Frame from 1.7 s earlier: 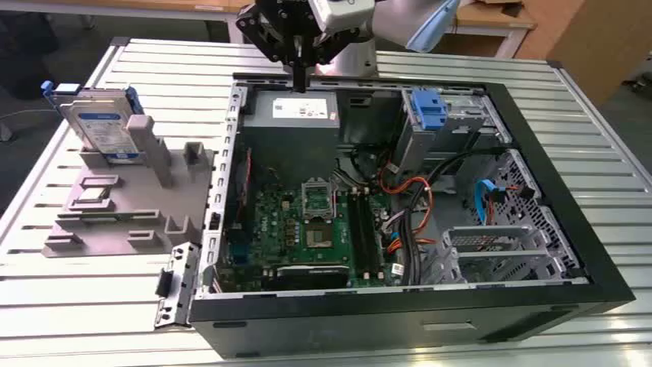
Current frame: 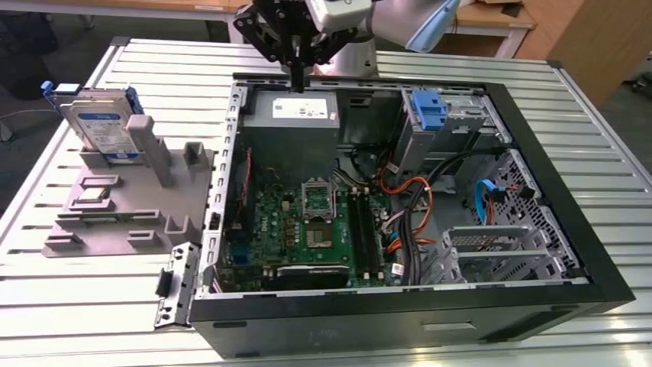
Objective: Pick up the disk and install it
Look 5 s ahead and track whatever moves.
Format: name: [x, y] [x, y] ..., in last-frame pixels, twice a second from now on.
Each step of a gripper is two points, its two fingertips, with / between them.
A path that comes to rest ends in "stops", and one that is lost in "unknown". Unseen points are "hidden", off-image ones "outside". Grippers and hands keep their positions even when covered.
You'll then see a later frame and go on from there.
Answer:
gripper: [299, 89]/[299, 89] [298, 89]/[298, 89] [297, 89]/[297, 89] [295, 89]/[295, 89] [295, 89]/[294, 89] [293, 89]/[293, 89] [291, 89]/[291, 89] [288, 89]/[288, 89] stops

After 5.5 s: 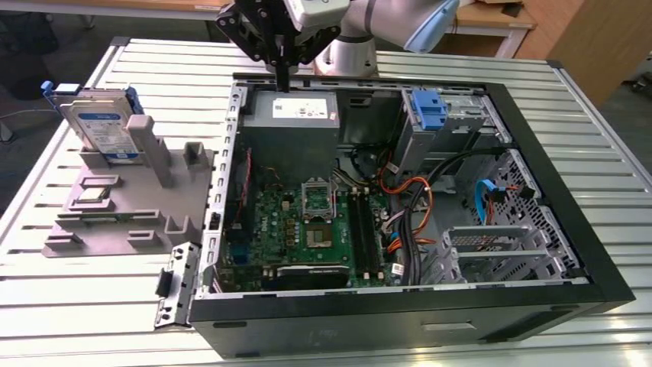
gripper: [285, 88]/[285, 88] [281, 88]/[281, 88] [276, 88]/[276, 88] [272, 88]/[272, 88] [270, 88]/[270, 88] [270, 88]/[270, 88] [269, 88]/[269, 88] [266, 88]/[266, 88] [262, 88]/[261, 88] stops

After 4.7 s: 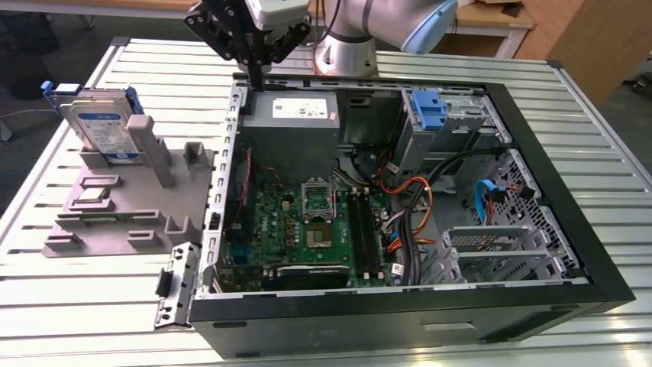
gripper: [260, 88]/[260, 88] [259, 88]/[259, 88] [256, 88]/[256, 88] [252, 87]/[251, 87] [249, 87]/[249, 87] [249, 87]/[248, 87] [246, 87]/[246, 87] [243, 87]/[243, 87] stops

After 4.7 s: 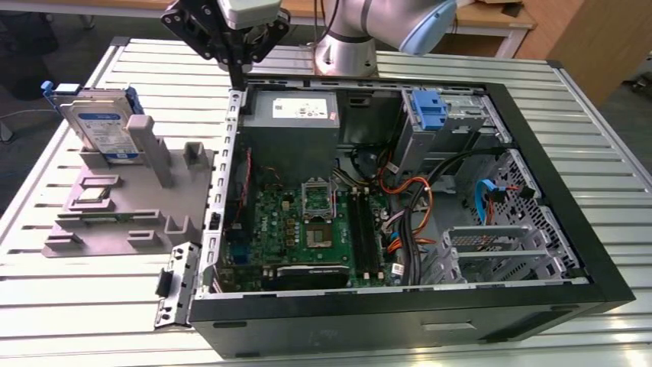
gripper: [242, 87]/[242, 87] [238, 87]/[238, 87] [230, 87]/[230, 87] [221, 87]/[221, 87] [215, 86]/[215, 86] [214, 86]/[213, 86] [213, 86]/[212, 86] [209, 86]/[209, 86] [204, 86]/[204, 86] [197, 86]/[197, 86] [189, 86]/[189, 86]

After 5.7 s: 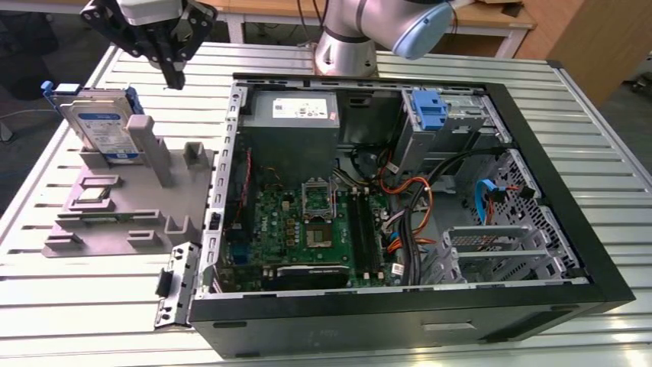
gripper: [179, 86]/[179, 86] [177, 86]/[177, 86] [177, 86]/[177, 86] [176, 86]/[176, 86] [171, 85]/[170, 85] [164, 85]/[163, 85] [155, 85]/[155, 85] [153, 85]/[153, 85] [153, 85]/[153, 85] [151, 85]/[151, 85] [144, 85]/[144, 85]

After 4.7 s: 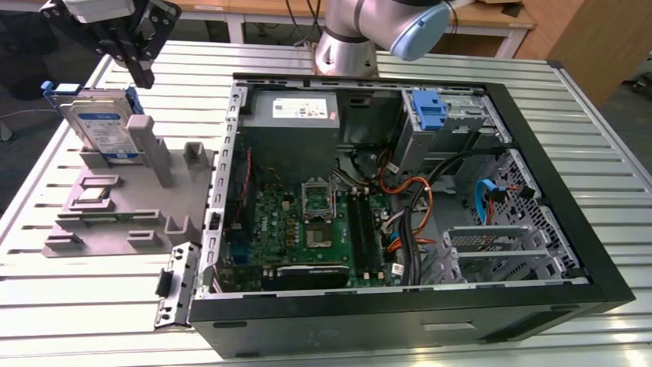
gripper: [149, 85]/[149, 85] [140, 85]/[140, 85] [130, 84]/[130, 84] [120, 84]/[120, 84] [111, 84]/[111, 84] [102, 84]/[102, 84] [93, 84]/[93, 84] [83, 83]/[83, 83] [73, 83]/[73, 83] stops

